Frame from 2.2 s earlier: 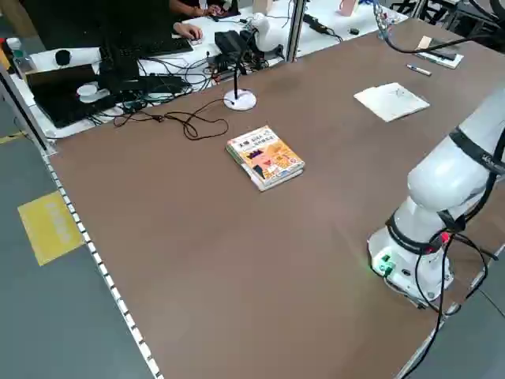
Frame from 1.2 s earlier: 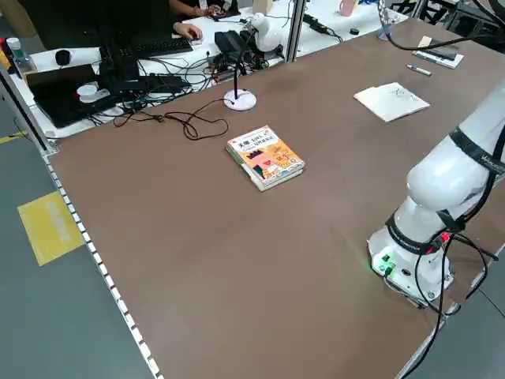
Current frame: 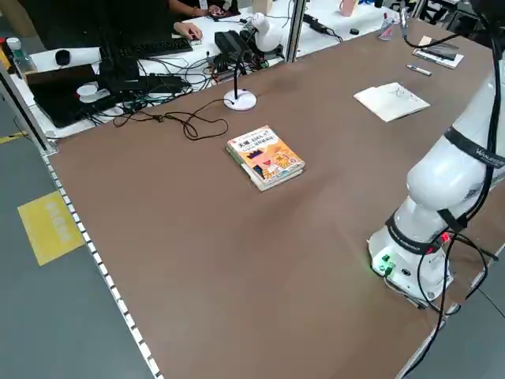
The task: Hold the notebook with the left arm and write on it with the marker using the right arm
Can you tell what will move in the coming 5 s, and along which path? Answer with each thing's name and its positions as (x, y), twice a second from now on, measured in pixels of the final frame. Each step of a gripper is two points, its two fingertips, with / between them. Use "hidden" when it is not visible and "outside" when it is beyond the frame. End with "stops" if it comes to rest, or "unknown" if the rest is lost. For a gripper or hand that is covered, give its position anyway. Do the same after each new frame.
left gripper: outside outside outside (386, 46)/(402, 42) (381, 57)/(396, 53) (377, 67)/(391, 65) (375, 74)/(389, 71) (375, 81)/(389, 76) (376, 86)/(389, 81) (377, 91)/(390, 86) (376, 96)/(389, 91)

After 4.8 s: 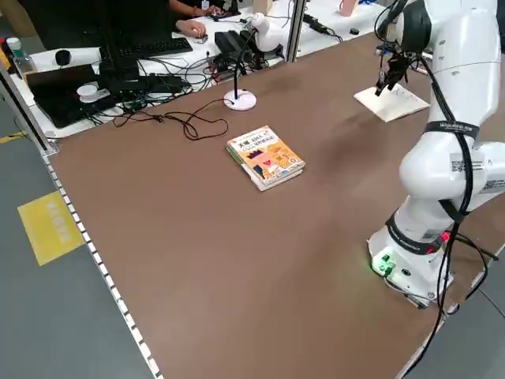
left gripper: (377, 95)/(390, 89) (374, 99)/(387, 94) (371, 103)/(384, 98) (368, 106)/(381, 100) (365, 108)/(379, 103) (362, 110)/(376, 105) stops

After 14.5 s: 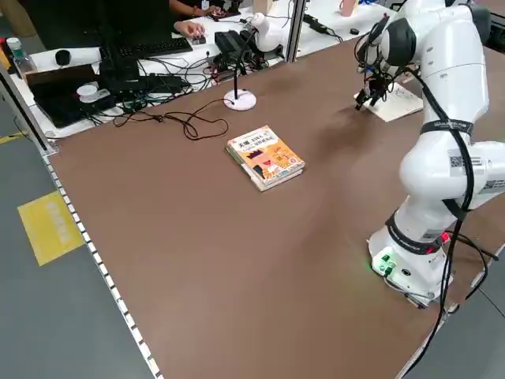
marker pen: (411, 78) (409, 80) (407, 81) (405, 83) (404, 83) (404, 83) (404, 84) (406, 87) stops

